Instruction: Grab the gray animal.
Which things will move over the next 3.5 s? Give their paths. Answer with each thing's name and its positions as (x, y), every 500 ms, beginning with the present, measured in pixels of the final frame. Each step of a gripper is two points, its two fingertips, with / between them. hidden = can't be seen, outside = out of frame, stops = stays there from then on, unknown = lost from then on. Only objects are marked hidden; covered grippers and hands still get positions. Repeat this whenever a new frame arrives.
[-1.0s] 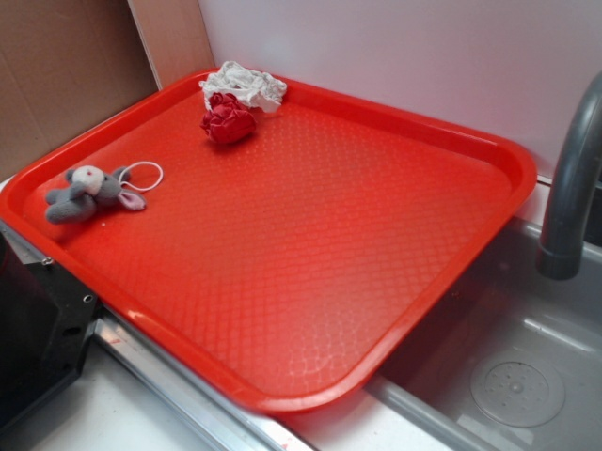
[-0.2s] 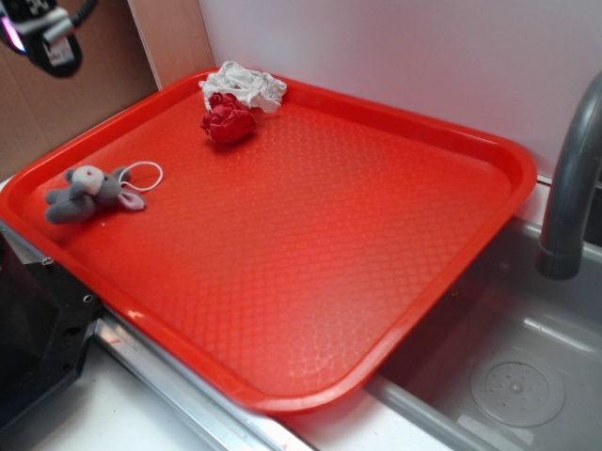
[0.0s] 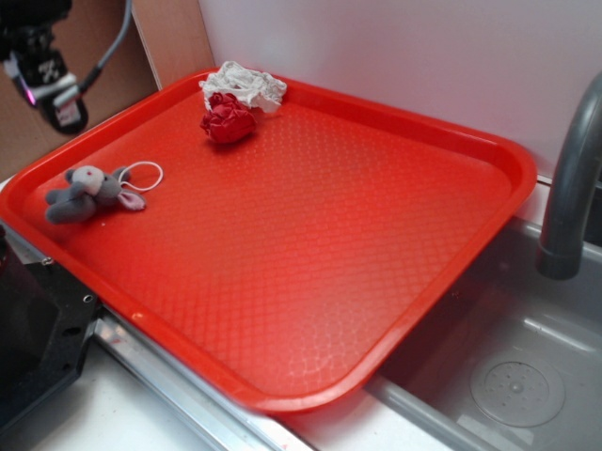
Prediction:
gray plush bunny: (91, 194) (91, 196) (90, 196) (74, 124) (71, 23) hidden hidden hidden
robot's right gripper: (57, 99)/(82, 118) (97, 173)/(120, 200) (109, 184)/(127, 205) (85, 111)/(105, 132) (98, 15)/(129, 29) outside outside outside

